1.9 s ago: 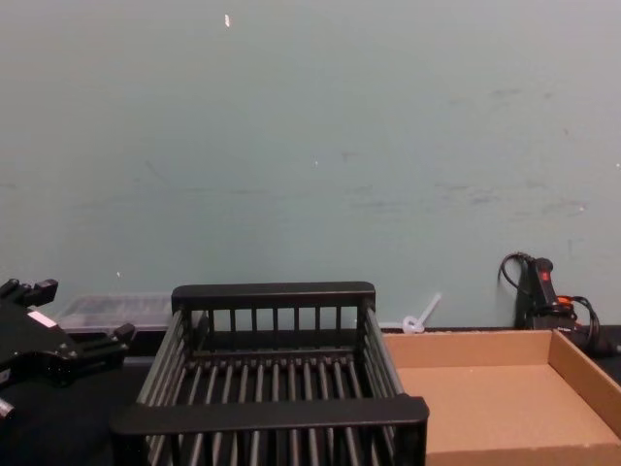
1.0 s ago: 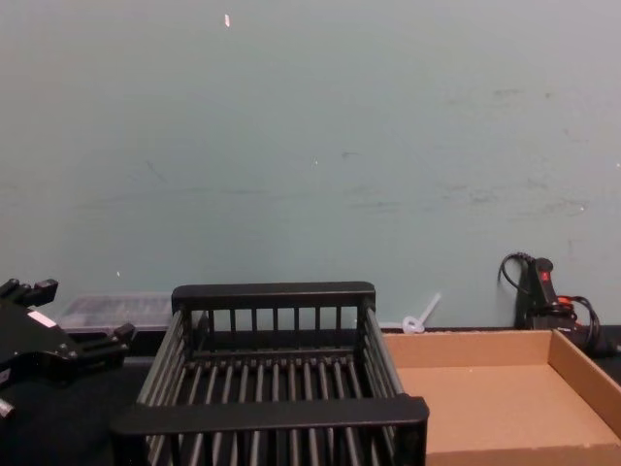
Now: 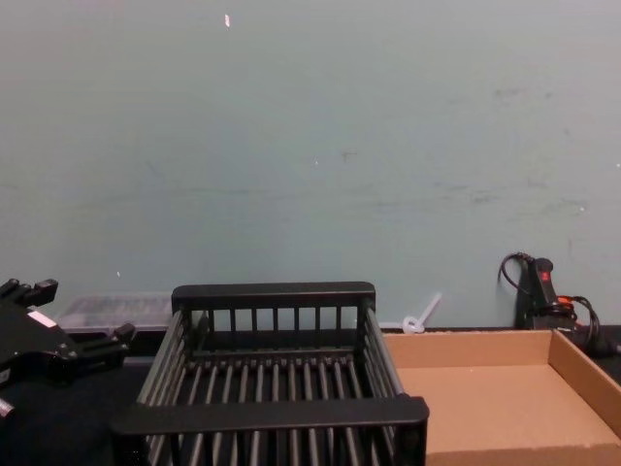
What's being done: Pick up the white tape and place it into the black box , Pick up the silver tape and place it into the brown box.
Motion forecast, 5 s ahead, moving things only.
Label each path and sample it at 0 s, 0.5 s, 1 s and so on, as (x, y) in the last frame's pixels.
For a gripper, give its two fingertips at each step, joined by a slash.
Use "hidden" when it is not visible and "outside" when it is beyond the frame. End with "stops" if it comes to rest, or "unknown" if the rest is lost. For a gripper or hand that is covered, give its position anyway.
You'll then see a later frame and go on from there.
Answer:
white tape roll: hidden hidden hidden hidden hidden (619, 427) (618, 388) (568, 361) (496, 345) (429, 325) (379, 313)
right gripper: outside outside outside outside outside outside outside (573, 327)/(585, 317) (513, 316)/(524, 306) (446, 298)/(456, 288) (396, 285)/(406, 276)

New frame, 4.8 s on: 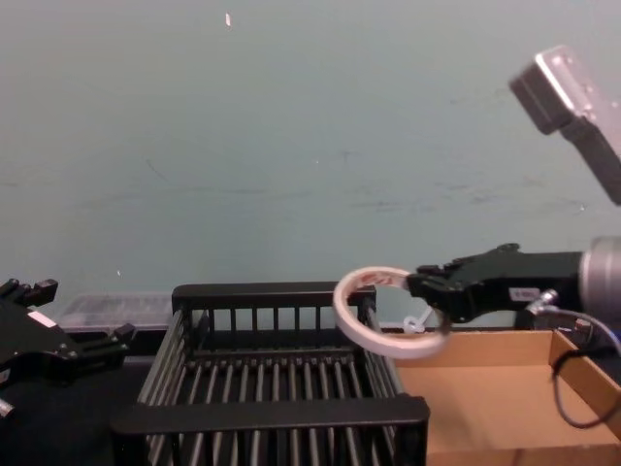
white tape roll: (392, 313) (359, 313) (334, 313) (306, 390) (301, 413) stops
right gripper: (408, 285)/(419, 276) (377, 284)/(387, 275) (352, 283)/(362, 275) (344, 291)/(369, 270) (336, 302)/(380, 263) (347, 290)/(399, 249) (383, 285)/(438, 245) (438, 327)/(491, 283) (474, 382)/(526, 334) (482, 456)/(533, 406) outside

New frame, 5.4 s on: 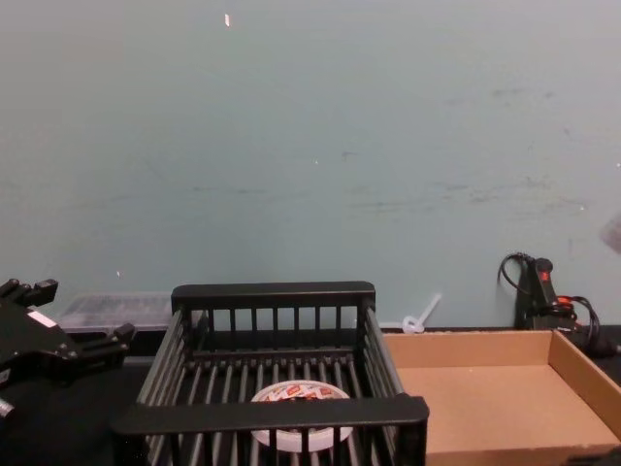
silver tape roll: hidden hidden hidden hidden hidden hidden hidden hidden (502, 458) (508, 421) (515, 385)
right gripper: outside outside outside outside outside outside outside outside (504, 454)/(518, 442) (511, 412)/(525, 402) (518, 371)/(531, 361)

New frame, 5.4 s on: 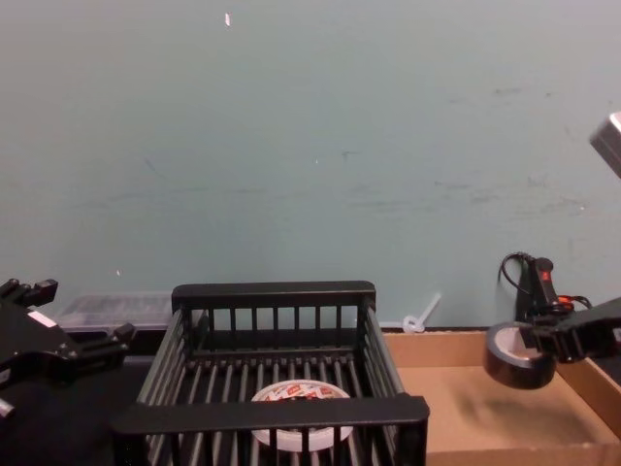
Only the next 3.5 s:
silver tape roll: (520, 355) (534, 407) stops
right gripper: (523, 338)/(536, 328) (515, 339)/(540, 323) (506, 342)/(549, 317) (498, 345)/(557, 313) (505, 351)/(571, 316) (513, 358)/(584, 320) stops

